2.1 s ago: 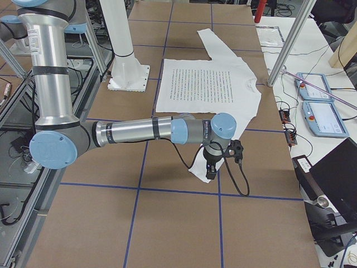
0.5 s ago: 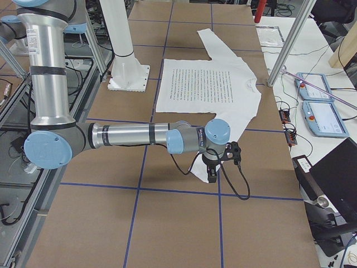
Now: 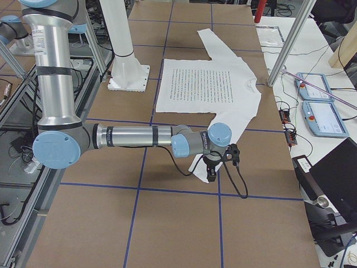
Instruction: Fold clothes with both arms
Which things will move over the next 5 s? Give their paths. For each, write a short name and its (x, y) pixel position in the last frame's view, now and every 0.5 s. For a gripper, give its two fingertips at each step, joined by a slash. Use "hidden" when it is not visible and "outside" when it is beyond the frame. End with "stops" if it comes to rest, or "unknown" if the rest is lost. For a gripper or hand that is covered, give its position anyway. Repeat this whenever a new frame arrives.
white long-sleeved printed shirt: (215, 95) (215, 95) (215, 95) (215, 95) (215, 95) (215, 95) (215, 95) (215, 93) (215, 91) (213, 88) (211, 85)
robot's right gripper: (207, 160)/(209, 178) (210, 162)/(208, 179) (211, 170)/(209, 185) (210, 173)/(208, 186) (208, 174)/(207, 186) (208, 177)/(207, 181) (209, 176)/(209, 176) (213, 164)/(213, 165) (219, 134)/(219, 134) (224, 95)/(224, 95) (224, 63)/(223, 64)

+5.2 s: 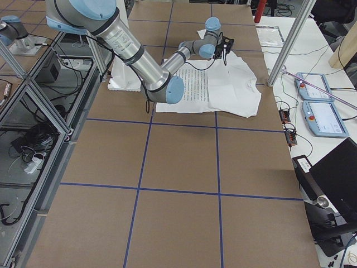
robot's left gripper: outside outside outside outside outside (210, 5)/(207, 9) (212, 16)/(210, 20) (209, 25)/(207, 28) (208, 26)/(206, 29) stops
robot's right gripper: (220, 58)/(220, 58) (215, 55)/(214, 55) (212, 51)/(212, 51) (213, 51)/(213, 51) (215, 46)/(212, 54) (220, 47)/(215, 58) (221, 53)/(216, 65) (221, 56)/(216, 68) (228, 70)/(222, 83) (232, 91)/(227, 105) (232, 95)/(227, 110)

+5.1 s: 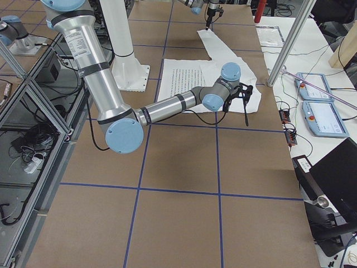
robot's left gripper: (208, 28)/(206, 31) (208, 29)/(207, 31) (207, 30)/(207, 31) (210, 30)/(210, 30) (213, 27)/(213, 27) (212, 37)/(212, 37) (213, 59)/(213, 59) (207, 84)/(207, 84) (204, 91)/(204, 91) (203, 94)/(203, 94) (202, 86)/(204, 87)
robot's right gripper: (232, 95)/(227, 110) (232, 95)/(227, 109) (232, 95)/(227, 110) (232, 96)/(226, 111) (232, 105)/(227, 120) (235, 115)/(231, 131) (234, 119)/(230, 135) (233, 121)/(229, 137) (232, 122)/(228, 137) (232, 122)/(228, 138) (228, 118)/(224, 133)

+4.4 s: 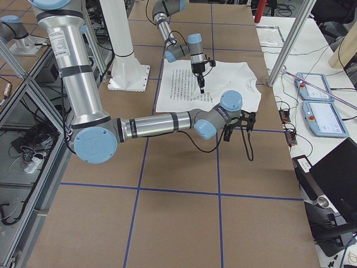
robot's left gripper: (203, 94)/(203, 94) (202, 89)/(204, 90) (200, 71)/(202, 71) (203, 57)/(205, 57) (205, 53)/(207, 53) stops
robot's right gripper: (232, 122)/(228, 138) (230, 119)/(226, 135) (216, 109)/(210, 122) (193, 96)/(186, 107) (177, 97)/(168, 106) (166, 103)/(157, 110) (162, 104)/(153, 112) (158, 106)/(151, 113) (157, 108)/(150, 114) (158, 108)/(153, 113) (159, 108)/(154, 112)

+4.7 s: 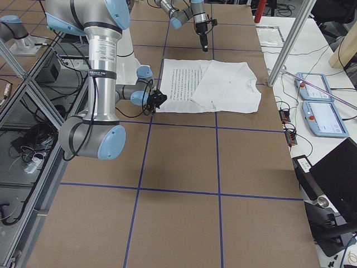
robot's left gripper: (205, 52)/(206, 52) (205, 52)/(206, 52) (205, 52)/(206, 52) (205, 52)/(206, 52) (205, 52)/(206, 52) (202, 51)/(203, 52) (181, 55)/(183, 57) (169, 56)/(171, 60) (165, 58)/(167, 61) (164, 59)/(166, 62) (165, 60)/(165, 60)
robot's right gripper: (159, 109)/(154, 112) (159, 107)/(154, 111) (160, 106)/(155, 110) (160, 107)/(156, 111) (158, 109)/(158, 109) (158, 107)/(158, 107) (158, 105)/(158, 105) stops

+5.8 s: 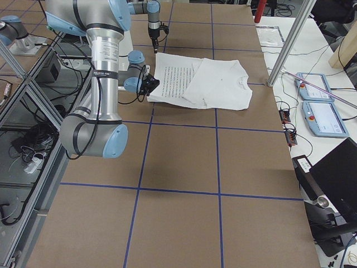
white long-sleeved printed shirt: (200, 83) (197, 82) (199, 82) (204, 82) (210, 83) (214, 83) (216, 83) stops
robot's left gripper: (156, 54)/(156, 54) (151, 50)/(151, 50) (158, 44)/(158, 44) (176, 42)/(176, 42) (200, 43)/(200, 43) (217, 45)/(217, 45) (229, 49)/(229, 49) (233, 54)/(233, 54) (232, 56)/(232, 56) (232, 55)/(233, 56) (232, 53)/(233, 55)
robot's right gripper: (148, 95)/(148, 95) (143, 92)/(143, 93) (158, 91)/(158, 91) (177, 84)/(177, 84) (199, 88)/(199, 88) (218, 93)/(218, 93) (232, 99)/(232, 99) (235, 103)/(235, 103) (236, 104)/(236, 104) (238, 101)/(237, 104) (231, 97)/(227, 103)

